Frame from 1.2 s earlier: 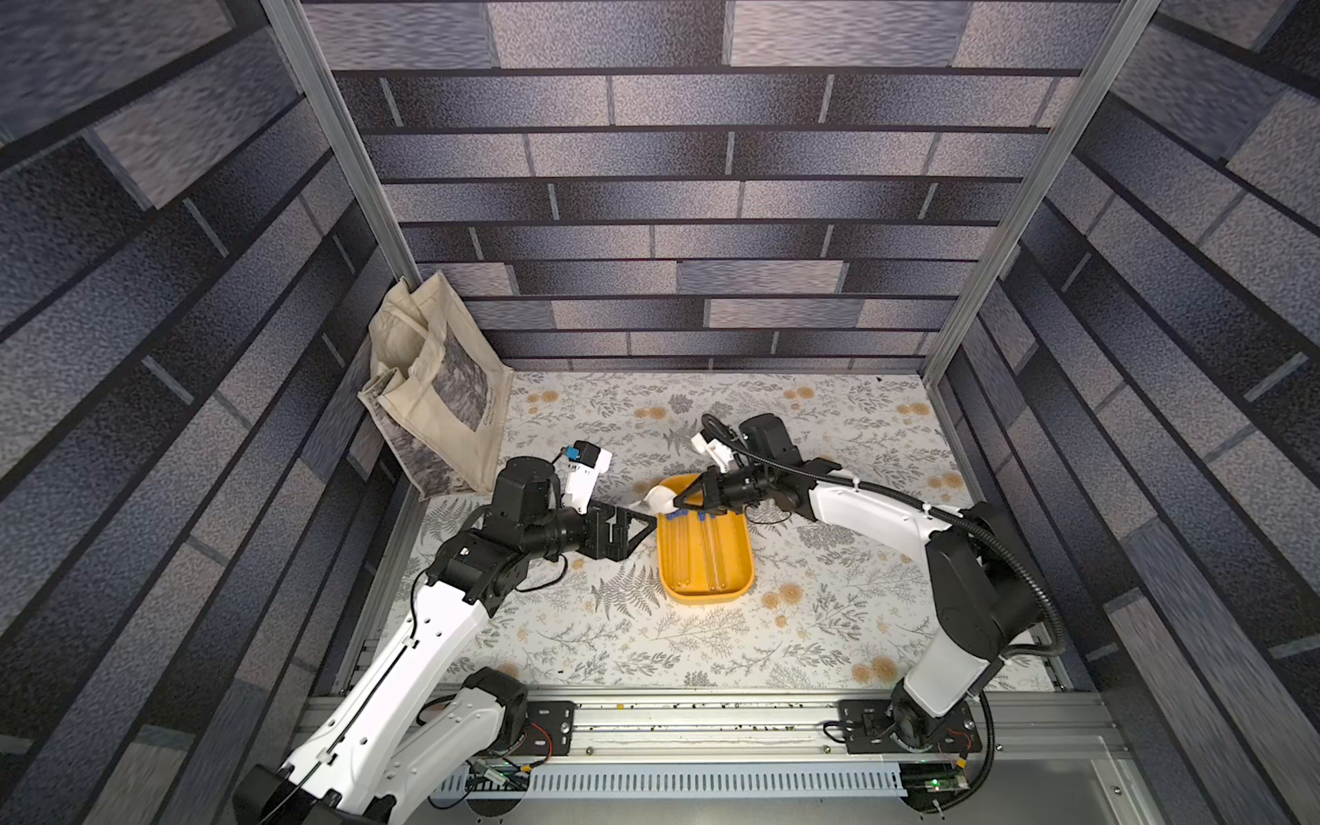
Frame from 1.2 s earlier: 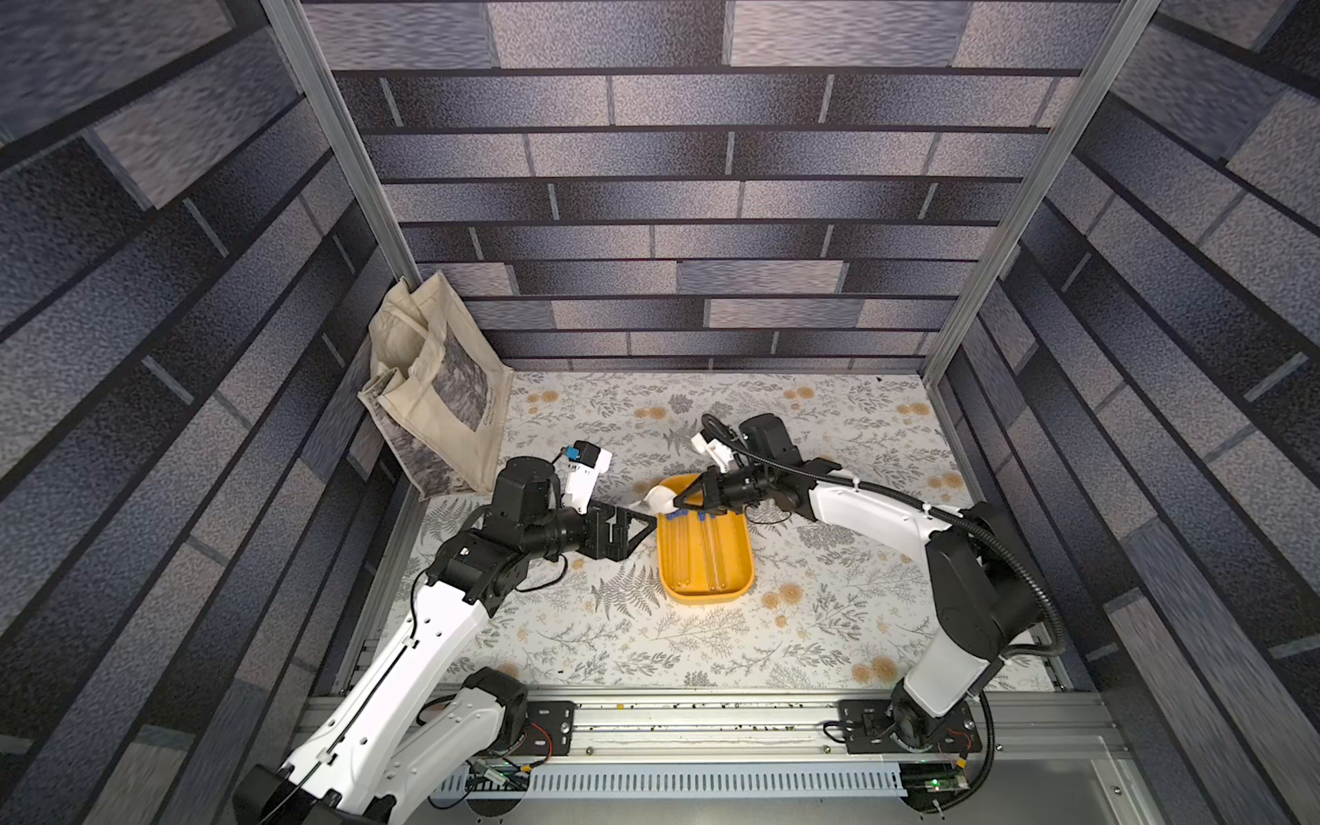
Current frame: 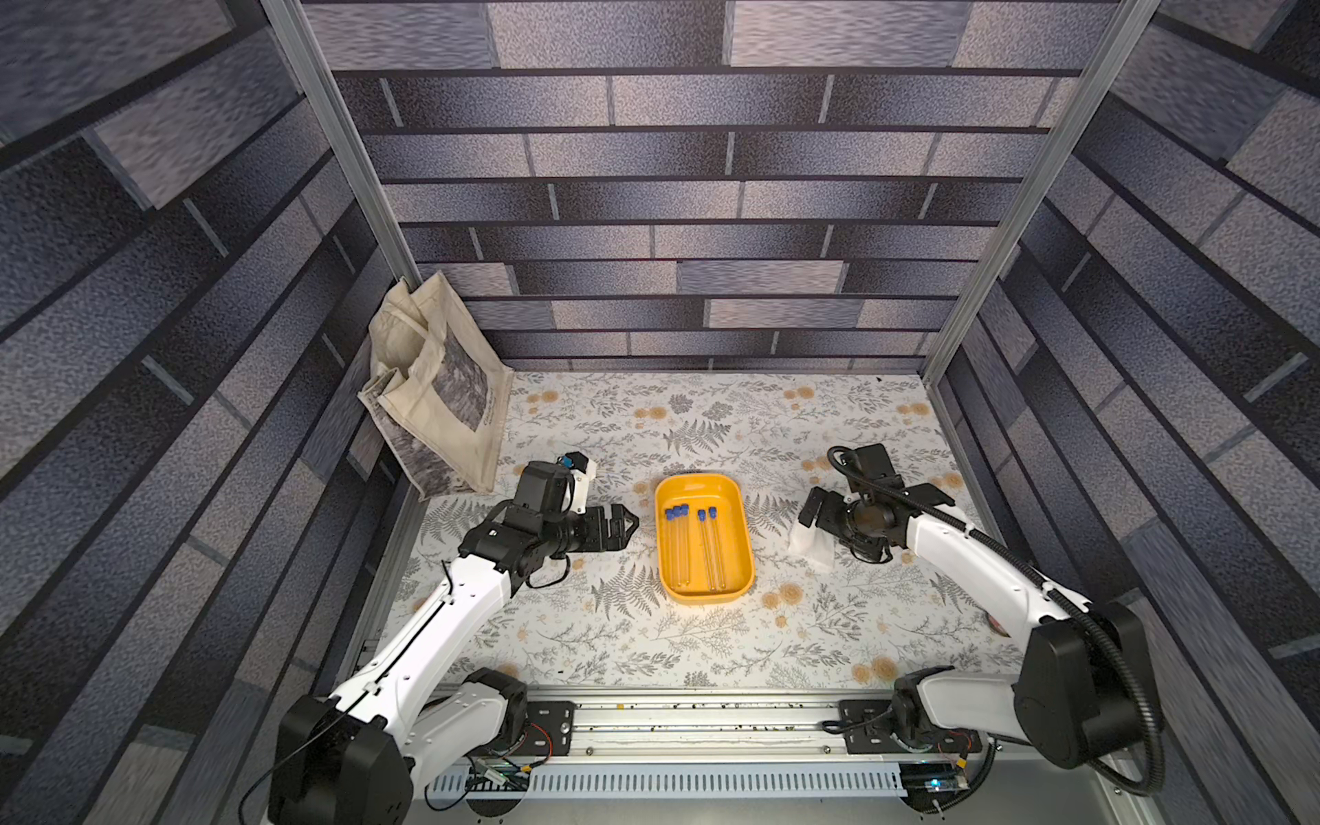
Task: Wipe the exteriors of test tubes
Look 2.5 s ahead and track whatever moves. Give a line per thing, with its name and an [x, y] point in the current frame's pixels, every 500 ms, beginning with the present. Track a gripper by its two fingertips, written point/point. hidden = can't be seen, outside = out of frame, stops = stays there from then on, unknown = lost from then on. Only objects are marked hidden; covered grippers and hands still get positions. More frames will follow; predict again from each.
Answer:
left gripper: [637, 518]/[635, 530] [615, 494]/[616, 519] [575, 481]/[579, 512] [550, 481]/[557, 511] stops
right gripper: [800, 518]/[813, 528] [816, 480]/[815, 503] [827, 476]/[820, 505] [838, 482]/[830, 511] stops

